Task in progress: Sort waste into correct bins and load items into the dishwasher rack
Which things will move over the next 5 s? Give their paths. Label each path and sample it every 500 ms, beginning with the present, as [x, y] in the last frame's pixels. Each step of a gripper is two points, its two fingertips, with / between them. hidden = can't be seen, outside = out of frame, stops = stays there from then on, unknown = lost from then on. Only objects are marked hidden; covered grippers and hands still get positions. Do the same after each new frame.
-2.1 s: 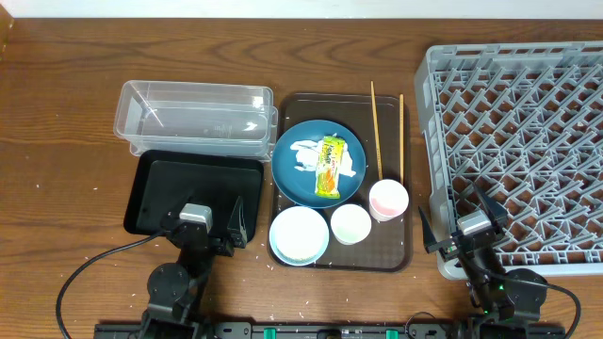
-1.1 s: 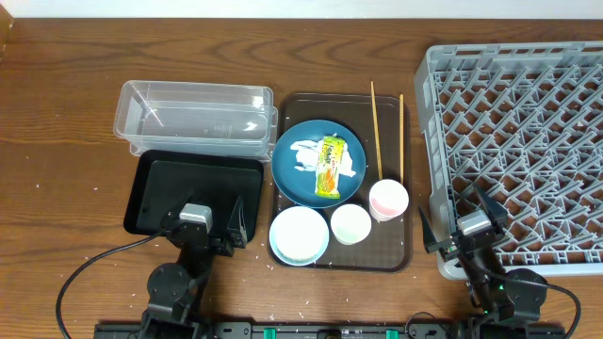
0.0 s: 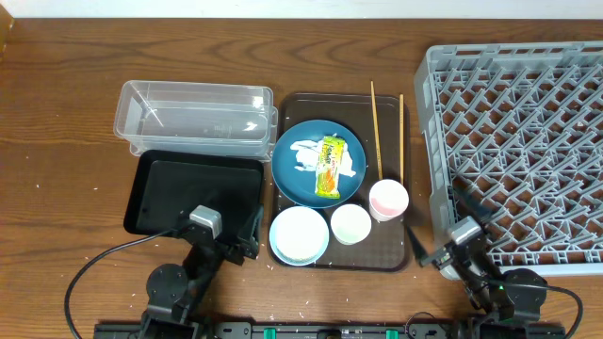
white cup: [351, 224] [351, 224] [351, 224] [351, 224] [347, 217] [337, 201] [331, 189] [335, 196] [337, 199] [373, 188] [468, 168]
robot's left gripper: [221, 192]/[262, 209] [235, 202]/[273, 218] [256, 193]/[293, 193] [303, 208]/[340, 225] [329, 215]/[344, 222] [329, 195]/[330, 196] [314, 184]/[315, 184] [325, 194]/[325, 194] [325, 194]/[325, 194] [321, 189]/[328, 199] [315, 192]/[329, 199]
robot's right gripper: [400, 222]/[443, 192] [400, 235]/[435, 199] [416, 193]/[455, 185] [427, 190]/[465, 199] [425, 202]/[459, 211] [417, 205]/[450, 208] [386, 204]/[396, 181] [329, 226]/[335, 194] [332, 223]/[340, 188] [345, 213]/[351, 190] [473, 182]/[495, 192]

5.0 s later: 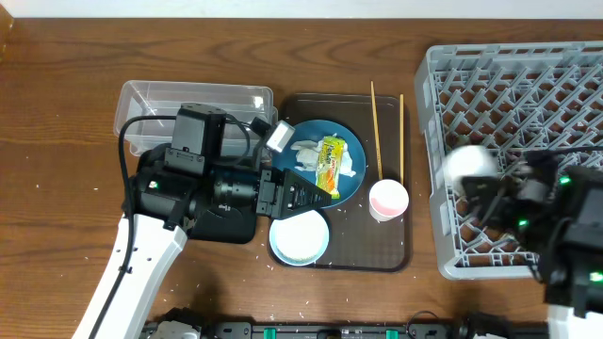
white cup: [468, 168] [522, 195] [519, 213] [518, 213] [518, 213] [518, 213] [518, 213] [518, 213] [518, 213] hidden hidden
pink cup: [388, 200] [388, 200] [388, 200] [388, 200] [388, 200] [389, 193] [389, 187] [384, 186] [337, 158] [315, 144] [316, 139]
robot's left gripper: [315, 192]/[329, 199] [313, 192]/[328, 199] [313, 192]/[328, 199] [302, 190]/[330, 199] [346, 190]/[372, 200] [351, 199]/[373, 207] [365, 172]/[389, 181] [374, 185]/[375, 186] [304, 144]/[305, 144] [292, 144]/[292, 144] [290, 146]/[291, 145]
robot's right gripper: [473, 182]/[495, 192] [517, 200]/[539, 218] [509, 200]/[541, 232] [480, 178]/[512, 200] [460, 181]/[493, 202] [460, 184]/[493, 204] [460, 184]/[494, 205] [459, 185]/[494, 206] [423, 178]/[453, 180] [334, 194]/[352, 160] [316, 169]/[339, 138]

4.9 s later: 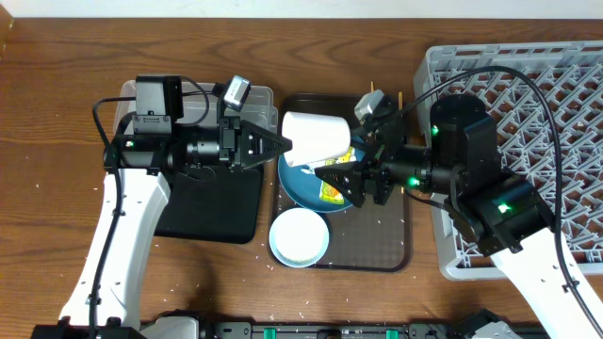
pink cup: [316, 138] [320, 143] [330, 154] [334, 162] [467, 156] [580, 210] [559, 213] [553, 212] [553, 212] hidden hidden
light blue bowl: [299, 237] [299, 237] [299, 237] [299, 237] [299, 237] [299, 237] [299, 237] [299, 237] [299, 237] [298, 236] [290, 224]
white rice: [299, 236] [299, 236] [299, 236] [299, 236] [299, 236] [299, 236] [299, 236] [299, 236] [299, 236] [298, 235] [290, 224]
robot's left gripper: [290, 145]/[290, 145] [292, 147]/[292, 147] [307, 157]/[307, 157] [306, 160]/[307, 158] [306, 161]/[307, 157] [306, 161]/[307, 157] [306, 160]/[307, 157] [311, 182]/[329, 181] [303, 216]/[330, 225] [323, 234]/[328, 235] [320, 242]/[321, 243]
robot's right gripper: [317, 170]/[339, 140] [324, 177]/[351, 145] [322, 182]/[341, 142] [326, 189]/[334, 161] [476, 165]/[504, 176] [577, 197]/[592, 225] [548, 186]/[565, 223] [503, 157]/[531, 179] [448, 180]/[486, 188] [446, 183]/[485, 192] [446, 182]/[484, 192]

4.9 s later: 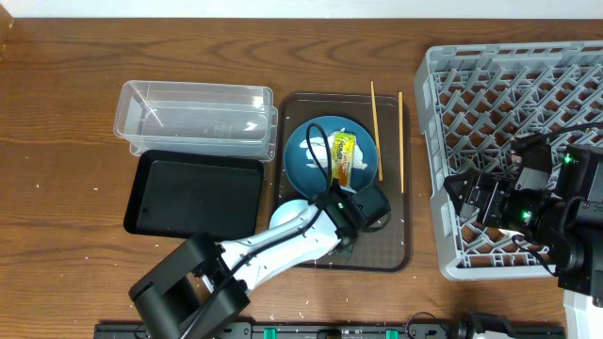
light blue bowl: [298, 229] [258, 203] [245, 195] [239, 190] [236, 189] [236, 191] [282, 170] [359, 134] [393, 155] [403, 207] [353, 228]
white rice: [298, 229] [258, 205] [231, 212] stops
robot's left gripper: [324, 239]/[325, 239] [287, 195]/[288, 195] [240, 181]/[241, 180] [233, 177]/[233, 177] [229, 175]/[229, 175] [230, 179]/[230, 178] [255, 184]/[255, 183] [364, 138]/[364, 139] [407, 138]/[408, 138] [429, 216]/[429, 215] [364, 225]/[365, 225]
robot's right gripper: [446, 182]/[484, 192] [446, 182]/[484, 192] [446, 183]/[484, 193] [446, 183]/[484, 193] [446, 183]/[484, 193] [445, 183]/[484, 193] [445, 183]/[484, 193] [444, 178]/[483, 191] [433, 182]/[470, 189] [434, 186]/[472, 193] [434, 186]/[474, 194]

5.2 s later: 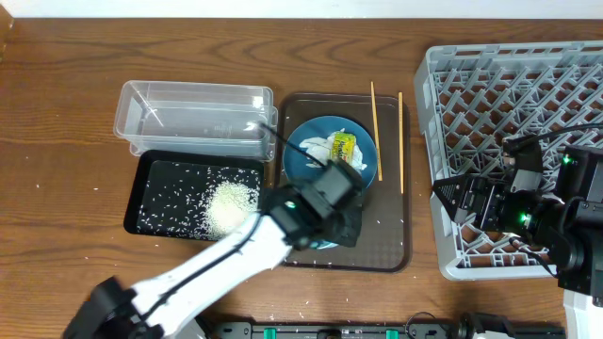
yellow snack wrapper: [341, 163] [342, 157] hidden hidden hidden [346, 161] [346, 160] [350, 139] [288, 90] hidden hidden
robot's left gripper: [350, 225]/[351, 226] [328, 228]/[347, 237] [325, 146]/[356, 157] [335, 163]/[352, 171] [332, 170]/[352, 180] [326, 161]/[349, 170] [322, 166]/[343, 174] [335, 164]/[336, 164] [286, 110]/[287, 110] [220, 95]/[251, 92] [303, 115]/[333, 130]

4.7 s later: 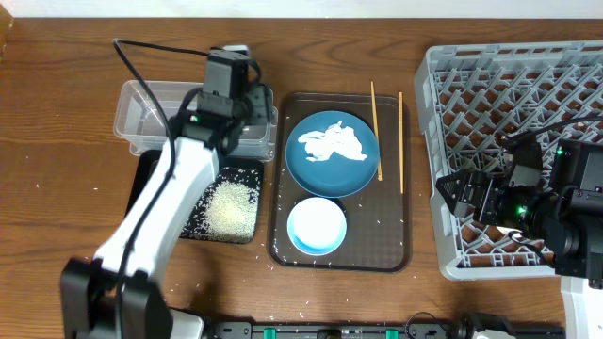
crumpled white napkin: [334, 144] [337, 143] [341, 134] [349, 104] hidden hidden hidden [236, 127] stops
robot's left gripper: [240, 94]/[271, 94] [317, 127]/[345, 147] [323, 148]/[335, 157] [309, 105]/[310, 105] [227, 108]/[235, 109] [219, 100]/[258, 102] [272, 171]/[298, 179] [294, 203]/[320, 213] [283, 199]/[325, 214] [279, 196]/[325, 213] [208, 141]/[258, 145]

